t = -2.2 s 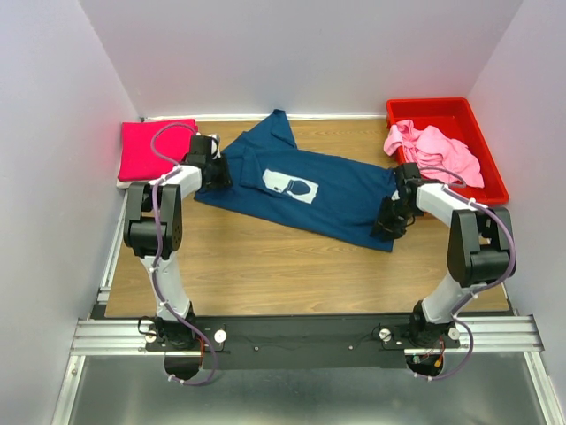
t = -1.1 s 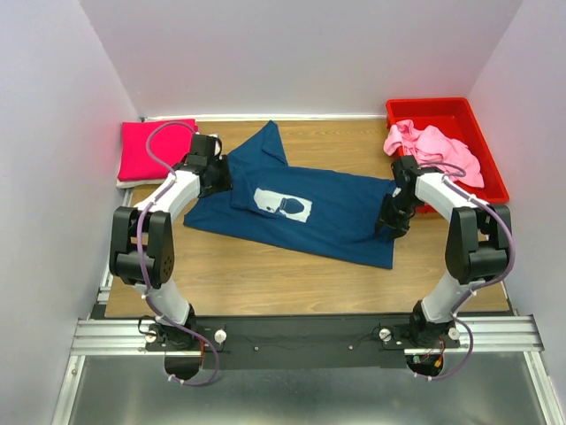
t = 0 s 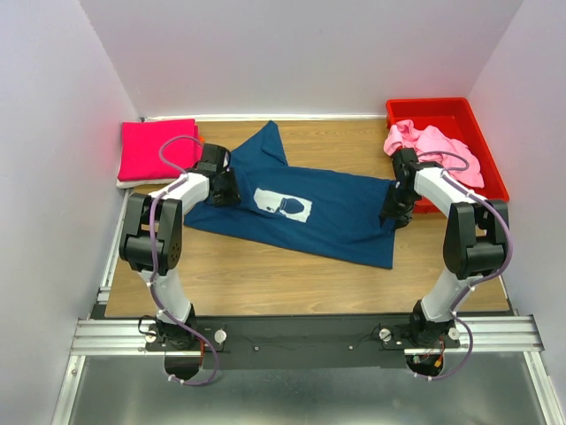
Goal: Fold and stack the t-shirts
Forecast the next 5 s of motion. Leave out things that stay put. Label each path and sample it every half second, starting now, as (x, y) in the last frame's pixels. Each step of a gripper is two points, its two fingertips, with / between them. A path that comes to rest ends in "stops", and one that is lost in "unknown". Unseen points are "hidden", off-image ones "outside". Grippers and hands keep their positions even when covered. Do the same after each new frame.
robot's left gripper: (230, 204)/(240, 201) (237, 202)/(237, 202) (244, 186)/(244, 186) (263, 178)/(263, 178) (269, 183)/(269, 183) (279, 178)/(284, 177) (242, 176)/(246, 175) (229, 206)/(233, 205) (226, 206)/(230, 205) (226, 206)/(230, 205) (222, 192)/(232, 190)
robot's right gripper: (383, 225)/(392, 229) (383, 225)/(392, 229) (383, 225)/(392, 229) (382, 227)/(392, 231) (383, 227)/(393, 232) (385, 226)/(395, 231) (388, 231)/(396, 235) (390, 233)/(392, 233) (394, 230)/(394, 230) (401, 228)/(401, 228) (396, 216)/(411, 223)

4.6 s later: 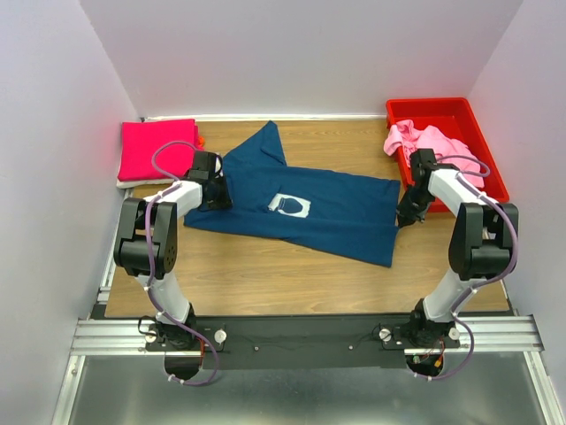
dark blue t-shirt: (294, 203) (291, 203) (291, 203) (290, 212) (290, 222) (290, 231) (291, 238) (290, 248) (290, 255) stops
robot's left gripper: (226, 206)/(230, 205) (222, 187)/(233, 185) (220, 212)/(231, 209) (217, 221)/(228, 217) (213, 231)/(223, 227) (227, 209)/(236, 206) (225, 228)/(233, 224) (216, 251)/(224, 248) (224, 182)/(233, 179) (239, 154)/(247, 153) (242, 161)/(250, 159)
robot's right gripper: (401, 226)/(401, 226) (394, 214)/(409, 220) (365, 229)/(380, 234) (364, 253)/(378, 260) (371, 247)/(389, 253) (361, 224)/(377, 231) (364, 238)/(380, 244) (367, 248)/(384, 254) (379, 208)/(393, 212) (385, 211)/(398, 215) (385, 213)/(397, 218)

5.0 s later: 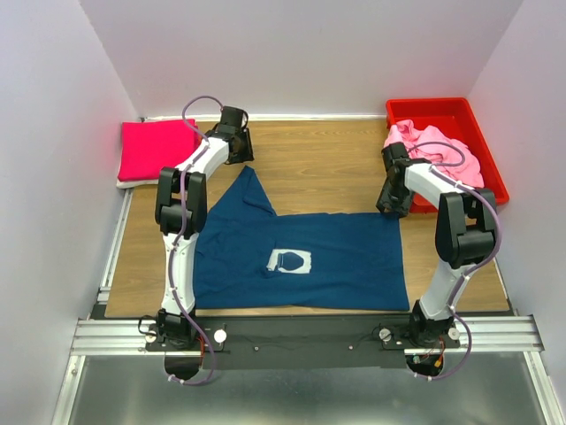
dark blue t-shirt: (290, 255) (290, 255) (290, 255) (290, 254) (291, 253) (292, 250) (290, 233) (285, 214) (284, 212) (285, 217) (286, 220)
robot's left gripper: (242, 161)/(250, 159) (240, 167)/(248, 166) (246, 168)/(246, 168) (241, 167)/(241, 167) (239, 166)/(239, 166) (242, 165)/(242, 165) (242, 130)/(242, 130) (230, 117)/(230, 117) (223, 140)/(223, 140) (215, 180)/(215, 180) (212, 199)/(212, 199)
robot's right gripper: (385, 213)/(397, 218) (385, 215)/(398, 219) (387, 213)/(399, 218) (387, 210)/(398, 215) (387, 210)/(399, 215) (393, 208)/(394, 208) (387, 201)/(387, 201) (380, 171)/(380, 171) (383, 181)/(383, 181) (385, 192)/(385, 192) (387, 202)/(387, 202)

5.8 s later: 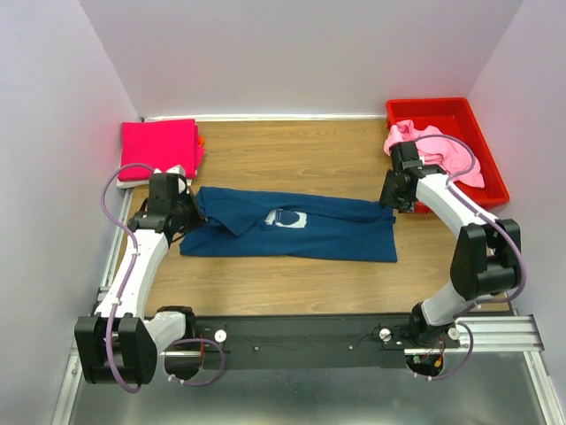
robot's left gripper: (206, 220)/(206, 220) (203, 221)/(203, 221) (203, 226)/(203, 226) (198, 237)/(198, 237) (201, 227)/(201, 227) (198, 222)/(198, 222) (199, 222)/(199, 222) (201, 221)/(201, 221) (202, 220)/(202, 220) (202, 228)/(202, 228) (201, 239)/(210, 237)
robot's right gripper: (385, 207)/(398, 210) (375, 209)/(388, 213) (374, 219)/(388, 223) (377, 225)/(390, 229) (327, 193)/(341, 193) (249, 216)/(261, 212) (228, 234)/(240, 229) (229, 235)/(239, 231) (238, 229)/(238, 229) (248, 226)/(248, 226) (260, 235)/(260, 235)

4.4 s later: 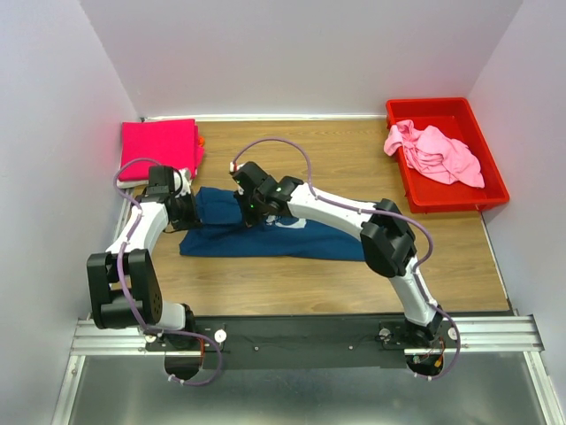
robot's left gripper: (202, 225)/(202, 225) (201, 239)/(209, 236) (200, 222)/(209, 218) (201, 188)/(209, 184) (198, 187)/(206, 184) (203, 189)/(207, 187) (209, 186)/(209, 186) (206, 179)/(206, 179) (208, 170)/(208, 170) (215, 156)/(224, 152) (241, 186)/(251, 183)
robot's right gripper: (245, 223)/(245, 223) (259, 235)/(259, 235) (260, 240)/(267, 236) (285, 209)/(301, 204) (346, 189)/(363, 191) (369, 197)/(386, 202) (378, 207)/(394, 212) (390, 211)/(390, 211) (391, 211)/(393, 211) (380, 195)/(399, 200) (361, 202)/(378, 205)

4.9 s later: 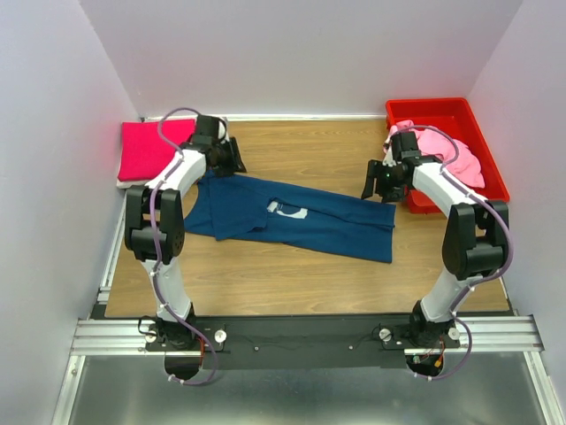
dark blue t-shirt: (286, 215) (294, 213) (303, 211) (307, 209) (307, 208) (303, 206) (296, 204) (291, 203) stops
robot's left gripper: (234, 173)/(244, 170) (245, 202)/(254, 199) (261, 176)/(270, 175) (265, 167)/(275, 167) (257, 190)/(267, 189) (260, 175)/(270, 175) (263, 168)/(273, 169) (269, 162)/(280, 164) (266, 144)/(278, 147) (250, 250)/(261, 251) (252, 272)/(265, 272)
robot's right gripper: (363, 197)/(381, 201) (360, 225)/(377, 228) (349, 242)/(366, 245) (344, 241)/(363, 243) (344, 251)/(362, 252) (328, 260)/(343, 260) (298, 269)/(313, 267) (283, 270)/(299, 267) (295, 256)/(314, 251) (318, 274)/(333, 271) (322, 283)/(332, 281)

